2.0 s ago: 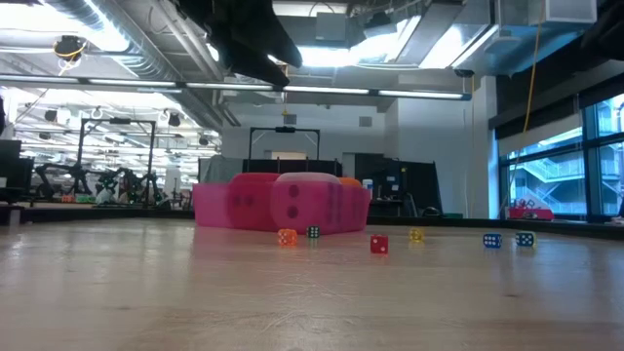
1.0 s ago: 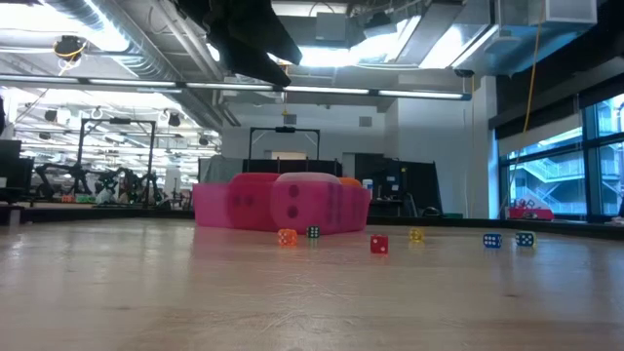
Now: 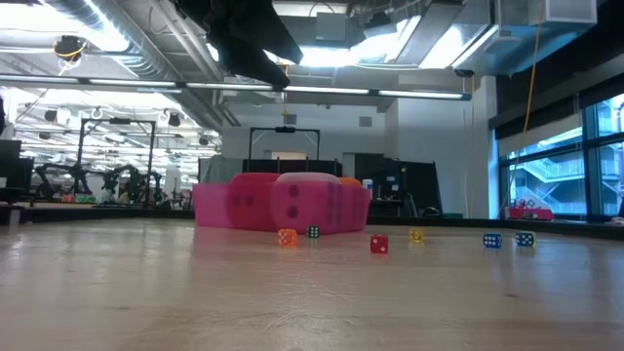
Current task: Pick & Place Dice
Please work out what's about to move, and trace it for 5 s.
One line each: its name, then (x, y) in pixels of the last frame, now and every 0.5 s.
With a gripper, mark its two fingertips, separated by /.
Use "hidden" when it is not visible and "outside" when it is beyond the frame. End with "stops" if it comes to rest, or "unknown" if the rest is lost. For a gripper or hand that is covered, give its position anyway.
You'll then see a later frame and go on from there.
large orange foam die: hidden hidden hidden (370, 124) (310, 135) (299, 157) (298, 166) (298, 166) (300, 168) (306, 175) (305, 175)
pink plastic container: (282, 207) (282, 207) (282, 207) (282, 207) (282, 207) (282, 207) (282, 207) (283, 207) (285, 207) (293, 208) (297, 208)
robot's left gripper: (291, 71)/(301, 38) (292, 70)/(300, 39) (276, 53)/(293, 49) (214, 77)/(234, 84) (216, 89)/(235, 92) (233, 78)/(256, 75) (238, 74)/(263, 75) (243, 107)/(266, 110) (282, 136)/(302, 133) (271, 155)/(293, 155) (280, 146)/(302, 145)
robot's right gripper: outside outside (492, 87)/(446, 74) (380, 139)/(363, 116) (295, 114)/(309, 123) (292, 155)/(308, 157) (291, 158)/(310, 160) (290, 162)/(309, 163) (288, 160)/(307, 161) (291, 164)/(309, 164) (285, 163)/(307, 168)

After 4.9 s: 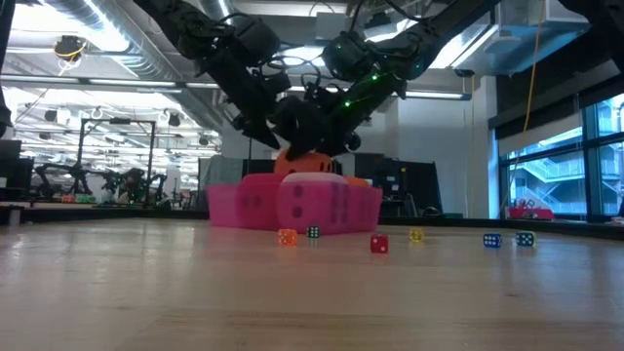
large orange foam die: (303, 174) (311, 178) (318, 183) (319, 185) (324, 175) (326, 173) (326, 171) (325, 170) stops
pink plastic container: (294, 208) (309, 208) (323, 209) stops
robot's left gripper: (279, 148)/(301, 146) (278, 160)/(300, 160) (283, 164)/(305, 163) (286, 174)/(307, 173) (284, 180)/(304, 179) (285, 140)/(304, 134) (284, 113)/(309, 117) (281, 88)/(309, 92) (268, 39)/(293, 37) (270, 73)/(293, 65) (279, 129)/(313, 128)
robot's right gripper: (286, 159)/(307, 163) (286, 164)/(310, 172) (289, 175)/(313, 180) (290, 175)/(313, 179) (291, 167)/(310, 168) (293, 168)/(316, 171) (296, 167)/(326, 173) (292, 162)/(323, 172) stops

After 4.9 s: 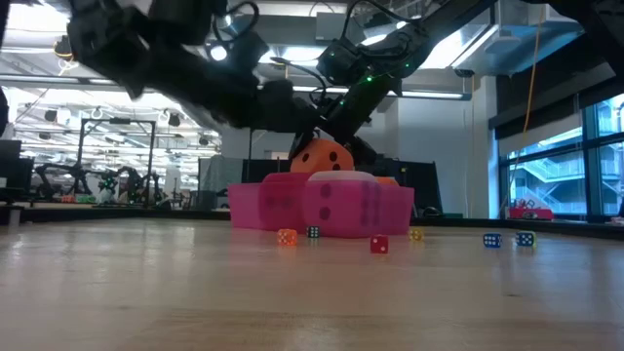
large orange foam die: (322, 167) (322, 166) (321, 165) (321, 165) (320, 164) (322, 182) (323, 195) (323, 195) hidden hidden hidden
robot's left gripper: (285, 119)/(314, 117) (289, 150)/(321, 145) (292, 157)/(321, 149) (289, 171)/(318, 162) (284, 174)/(313, 168) (283, 175)/(313, 167) (284, 166)/(314, 157) (274, 145)/(305, 138) stops
robot's right gripper: (289, 158)/(321, 176) (287, 157)/(318, 176) (286, 157)/(317, 176) (285, 155)/(316, 175) (274, 133)/(302, 156) (301, 159)/(333, 169) (301, 156)/(330, 163) (314, 163)/(343, 164) (325, 168)/(355, 163) (336, 184)/(366, 177) (343, 134)/(370, 131)

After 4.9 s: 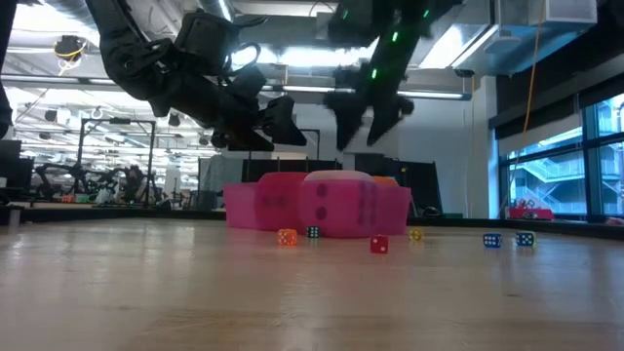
small orange die: (287, 237) (287, 237) (287, 237) (287, 237) (287, 237) (287, 237) (287, 237) (287, 237) (288, 238) (289, 238) (290, 205)
robot's left gripper: (274, 147)/(305, 139) (280, 118)/(309, 106) (286, 90)/(306, 71) (292, 88)/(302, 61) (290, 97)/(303, 65) (284, 163)/(268, 145) (291, 219)/(275, 210) (292, 234)/(284, 232) (290, 235)/(286, 234) (290, 235)/(287, 234) (293, 214)/(291, 213)
robot's right gripper: (340, 152)/(368, 147) (390, 104)/(420, 94) (444, 121)/(475, 114) (436, 123)/(461, 115) (414, 112)/(441, 113) (411, 112)/(431, 115) stops

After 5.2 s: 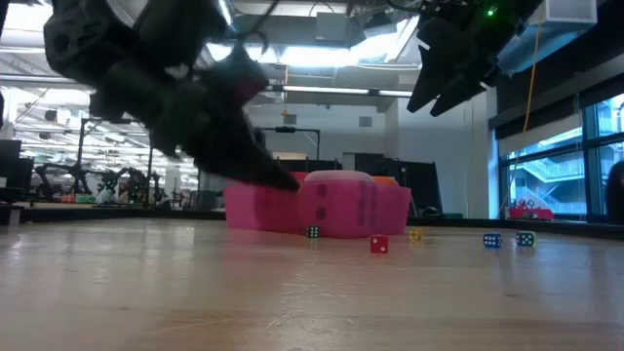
small orange die: (292, 183) hidden hidden hidden (244, 161) hidden hidden hidden hidden hidden hidden
robot's left gripper: (300, 173)/(297, 170) (283, 99)/(286, 99) (254, 134)/(259, 135) (252, 153)/(256, 152) (247, 163)/(251, 162) (257, 178)/(261, 178) (254, 182)/(260, 182) (255, 180)/(262, 180) (261, 153)/(267, 151) (257, 126)/(261, 122) (260, 121)/(263, 117)
robot's right gripper: (410, 111)/(432, 116) (410, 111)/(431, 116) (410, 111)/(431, 115) (410, 111)/(431, 115) (410, 111)/(431, 115) (410, 111)/(431, 115) (410, 111)/(431, 115) (410, 111)/(431, 115) (416, 121)/(434, 119) (445, 108)/(466, 97) (436, 130)/(442, 133)

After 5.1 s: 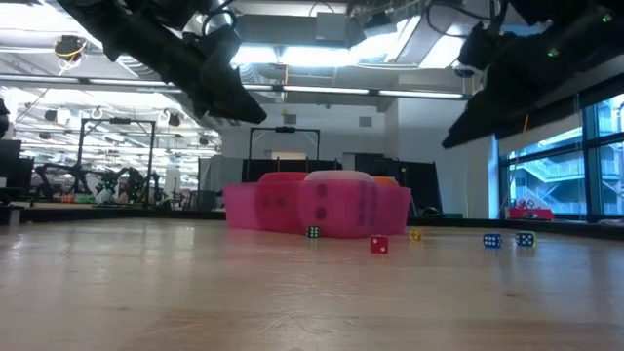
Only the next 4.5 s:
robot's right gripper: (449, 134)/(442, 146) (438, 132)/(432, 151) (431, 124)/(429, 147) (430, 149)/(431, 163) (418, 216)/(423, 217) (415, 237)/(420, 236) (411, 241)/(416, 239) (412, 240)/(415, 239) (374, 207)/(376, 208) (384, 223)/(386, 223)

